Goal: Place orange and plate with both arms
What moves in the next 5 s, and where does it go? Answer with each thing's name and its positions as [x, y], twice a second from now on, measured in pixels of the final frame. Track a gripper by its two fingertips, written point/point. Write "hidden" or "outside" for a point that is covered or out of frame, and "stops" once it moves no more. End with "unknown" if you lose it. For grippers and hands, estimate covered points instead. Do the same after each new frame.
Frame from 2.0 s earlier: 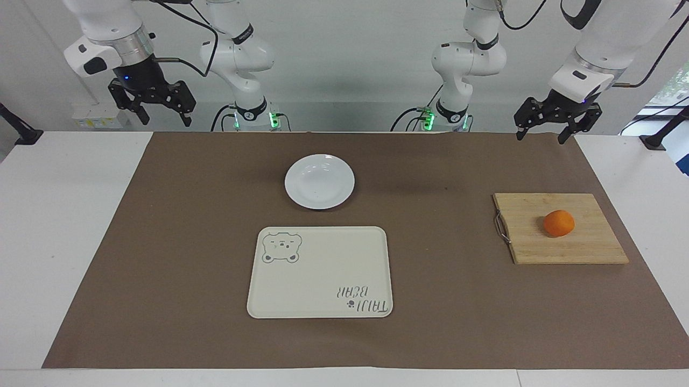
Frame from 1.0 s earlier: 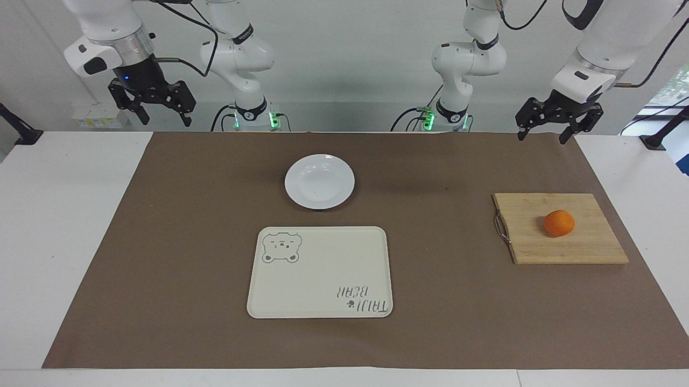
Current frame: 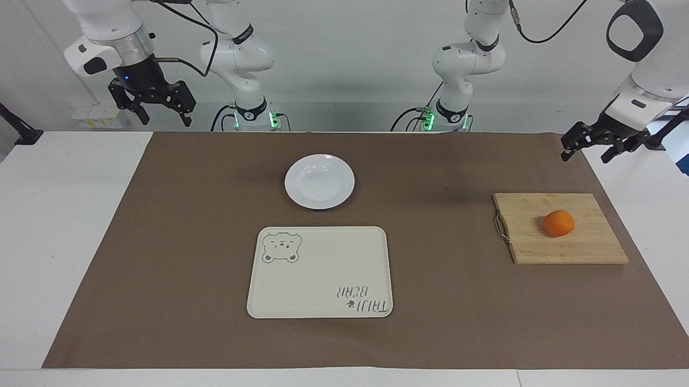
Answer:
orange: [559, 223] [559, 223] [559, 223] [559, 223] [559, 223] [566, 221] [575, 200] [570, 176] [531, 169] [453, 160] [395, 157]
robot's left gripper: [566, 157]/[603, 158] [586, 174]/[624, 176] [572, 196]/[606, 199] [558, 212]/[589, 216] [545, 222]/[574, 225] [547, 224]/[569, 226] [559, 203]/[583, 203] [554, 173]/[581, 172] [511, 172]/[538, 171] [435, 162]/[462, 160] [376, 160]/[401, 157]

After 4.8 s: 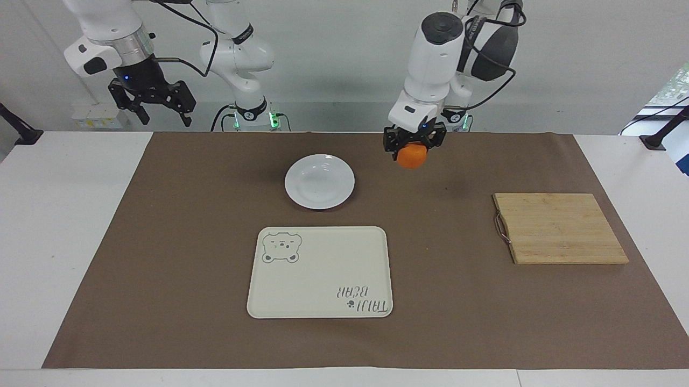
orange: [412, 155] [354, 161] [334, 171] [319, 179] stops
robot's left gripper: [393, 159]/[418, 156] [340, 165]/[363, 163] [314, 177]/[335, 175] [305, 182]/[330, 180] [330, 182]/[358, 178] [387, 196]/[417, 193] [463, 183]/[496, 183] [520, 166]/[555, 167] [529, 155]/[567, 156] stops
robot's right gripper: [148, 121]/[187, 124] [148, 121]/[187, 124] [148, 121]/[187, 124] [148, 121]/[187, 124] [148, 121]/[187, 124] [148, 121]/[187, 124] [148, 121]/[187, 124] [151, 122]/[191, 123] [167, 124]/[204, 123] [192, 151]/[224, 147] [225, 194]/[252, 192]

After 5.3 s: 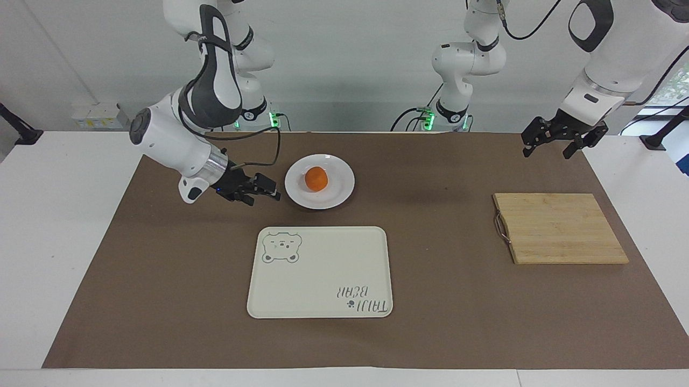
orange: [317, 178] [317, 178] [317, 178] [317, 178] [317, 178] [318, 178] [321, 178] [324, 183] [326, 185] [326, 207] [323, 233]
white plate: [320, 181] [320, 181] [320, 181] [320, 181] [320, 181] [321, 181] [322, 182] [323, 186] [327, 189] [326, 211] [324, 237]
robot's right gripper: [252, 202]/[276, 198] [268, 196]/[290, 191] [278, 181]/[295, 171] [277, 182]/[291, 171] [282, 179]/[295, 169] [288, 178]/[298, 171] [294, 175]/[295, 175] [296, 179]/[296, 178] [298, 181]/[299, 180] [297, 199]/[297, 198] [293, 223]/[293, 223]

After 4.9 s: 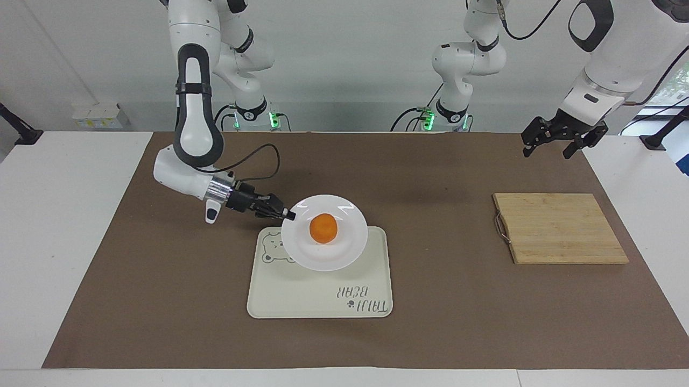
orange: [323, 228] [323, 260] [326, 265] [327, 259] [322, 257] stops
white plate: [324, 232] [324, 266] [327, 270] [328, 263] stops
robot's right gripper: [294, 218]/[294, 217] [294, 246]/[294, 246] [297, 252]/[298, 252] [298, 246]/[299, 246] [285, 245]/[295, 242] [262, 237]/[281, 233] [210, 221]/[240, 218] [165, 192]/[200, 191] [146, 150]/[184, 150] [140, 130]/[180, 130] [145, 125]/[185, 124]

